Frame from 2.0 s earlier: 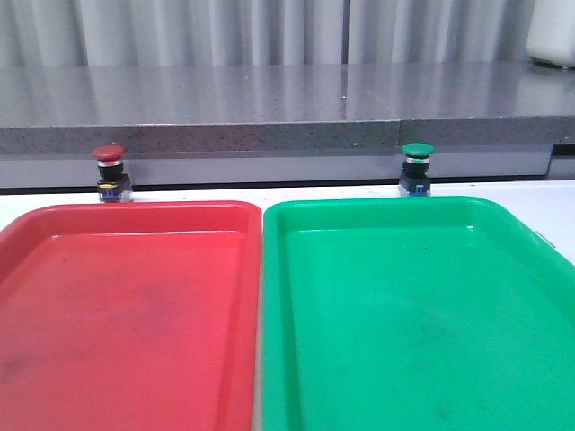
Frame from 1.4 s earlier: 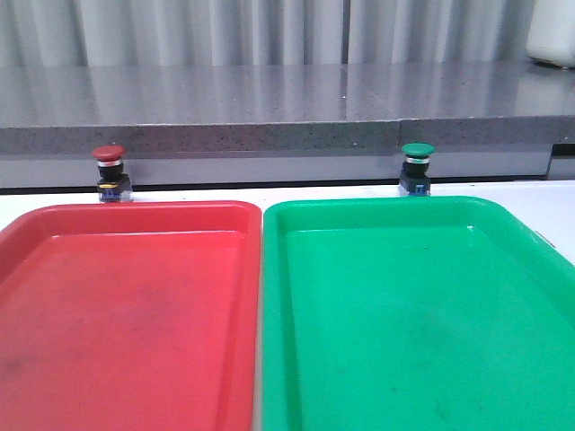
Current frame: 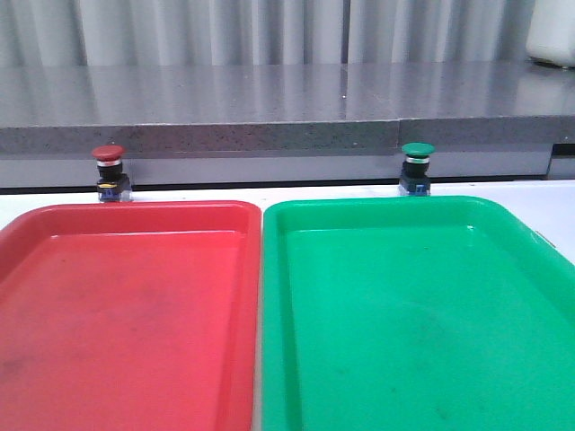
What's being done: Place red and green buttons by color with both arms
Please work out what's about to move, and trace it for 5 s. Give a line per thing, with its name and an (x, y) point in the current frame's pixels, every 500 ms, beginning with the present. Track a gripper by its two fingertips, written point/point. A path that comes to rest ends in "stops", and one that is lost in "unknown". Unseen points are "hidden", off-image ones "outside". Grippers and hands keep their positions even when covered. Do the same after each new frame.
red push button: (111, 174) (111, 174) (111, 174) (111, 174) (111, 174) (111, 174) (111, 174) (105, 174) (69, 99) (78, 202) (84, 269)
robot's left gripper: outside outside outside outside (64, 93)/(125, 95) (73, 101)/(127, 100) (93, 167)/(141, 168) (103, 174)/(127, 174) (65, 90)/(93, 90) (86, 217)/(117, 219) (95, 263)/(127, 268)

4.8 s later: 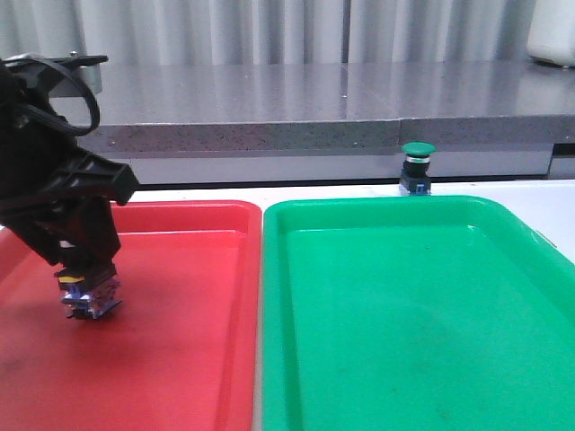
red push button: (84, 268) (84, 269) (81, 275) (77, 280) stops
robot's left gripper: (94, 263)/(126, 267) (95, 263)/(127, 267) (91, 269)/(123, 273) (87, 276)/(119, 280) (72, 275)/(136, 283) (80, 203)/(141, 206) (80, 130)/(81, 130) outside outside outside outside

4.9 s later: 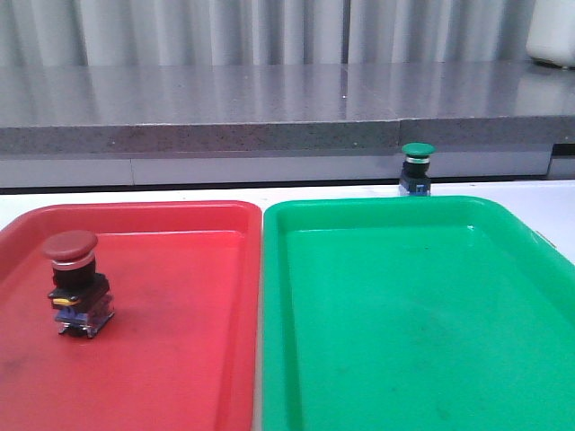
green push button: (416, 171) (416, 171) (416, 171) (416, 171) (421, 152) (443, 89) (452, 154) (433, 264) (434, 269) stops
robot's right gripper: outside (480, 66)/(543, 64) (403, 130)/(449, 130) (394, 167)/(435, 167) (401, 156)/(429, 156) (430, 39)/(462, 40) (425, 160)/(463, 157) (399, 266)/(435, 258) (395, 278)/(450, 265) (421, 147)/(447, 145) outside

